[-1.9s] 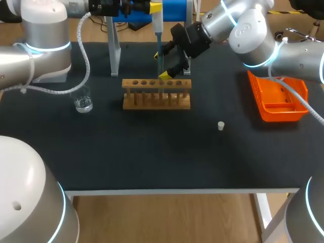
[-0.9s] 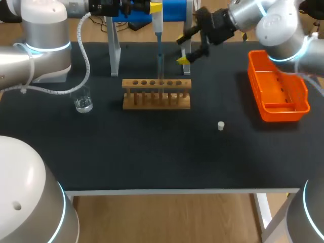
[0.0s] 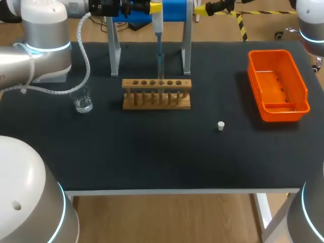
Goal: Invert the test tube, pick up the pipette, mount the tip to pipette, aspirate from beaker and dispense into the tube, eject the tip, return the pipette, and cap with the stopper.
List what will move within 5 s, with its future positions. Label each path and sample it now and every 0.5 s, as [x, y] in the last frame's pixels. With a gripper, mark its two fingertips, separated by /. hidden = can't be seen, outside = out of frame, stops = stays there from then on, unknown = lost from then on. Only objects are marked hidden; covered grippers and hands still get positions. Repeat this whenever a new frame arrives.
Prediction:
robot's right gripper: [193, 11]/outside outside outside outside outside outside outside outside outside outside [192, 5]/outside

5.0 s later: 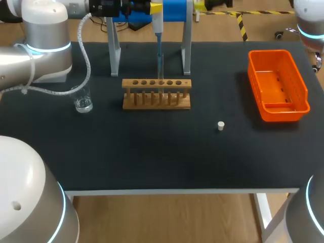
white and blue pipette: [158, 28] [158, 28] [158, 28] [158, 28] [158, 28] [158, 28] [159, 25] [159, 20] [160, 13] [161, 10] [161, 28]
robot's left gripper: [161, 1]/[162, 5] [161, 1]/[162, 5] [161, 1]/[162, 5] [161, 1]/[162, 5] [161, 1]/[162, 5] [161, 1]/[162, 5] [161, 1]/[162, 5] outside outside outside outside
robot's right gripper: [192, 5]/outside [194, 28]/[196, 6] [194, 46]/[194, 25] [187, 72]/[186, 51] [172, 80]/[172, 60] [164, 84]/[166, 65] stops

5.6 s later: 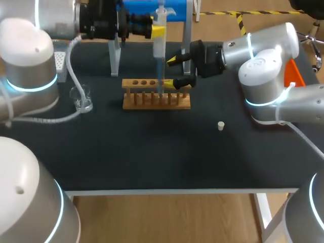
white and blue pipette: [160, 49] [165, 67] [165, 68] [165, 68] [165, 68] [165, 68] [165, 68] [165, 68] [165, 68] [165, 69] [170, 68]
robot's left gripper: [165, 23]/[166, 28] [169, 46]/[170, 52] stops
robot's right gripper: [163, 84]/[166, 66] [163, 84]/[166, 66] [163, 84]/[166, 66] [165, 83]/[167, 64] [184, 78]/[183, 56] [199, 85]/[192, 64] [178, 80]/[172, 60] [166, 79]/[162, 58] [159, 78]/[156, 57] [154, 72]/[153, 61] [155, 69]/[154, 63]

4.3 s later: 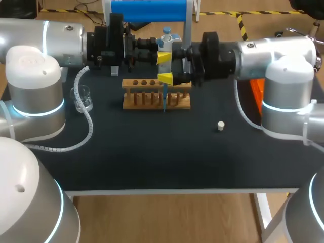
white and blue pipette: [165, 68] [166, 69] [177, 67] [198, 59] [227, 48] [254, 46] [276, 46] [299, 47] stops
robot's left gripper: [170, 47]/[171, 53] [171, 48]/[172, 54] [170, 43]/[172, 59] [169, 40]/[173, 62] stops
robot's right gripper: [156, 77]/[153, 59] [154, 69]/[153, 63] [162, 68]/[161, 62] [187, 56]/[186, 51] [217, 47]/[217, 42] [252, 37]/[251, 32] [280, 41]/[278, 36] [291, 44]/[289, 39] stops

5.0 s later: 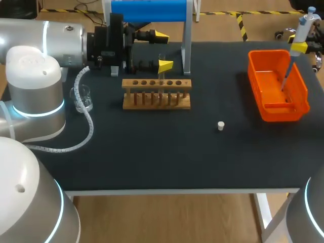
white and blue pipette: [297, 48] [303, 50] [307, 52] stops
robot's left gripper: [169, 40]/[173, 62] [169, 40]/[173, 62] [169, 40]/[173, 62] [184, 29]/[191, 48] [228, 7]/[237, 22] [243, 12]/[247, 18] [250, 13]/[250, 13] outside [303, 3]/[303, 3] [304, 4]/[304, 4] [314, 11]/[314, 11]
robot's right gripper: [290, 46]/[287, 41] [297, 46]/[295, 41] [300, 49]/[297, 45] stops

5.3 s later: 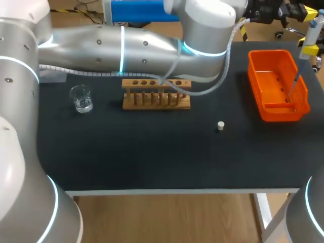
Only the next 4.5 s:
robot's left gripper: [318, 13]/[318, 13] [316, 15]/[316, 15] [314, 17]/[314, 17] [314, 19]/[314, 19] [315, 21]/[315, 21] [314, 22]/[314, 22] [313, 24]/[313, 24] [312, 25]/[312, 25] [312, 20]/[312, 20] [315, 11]/[315, 11]

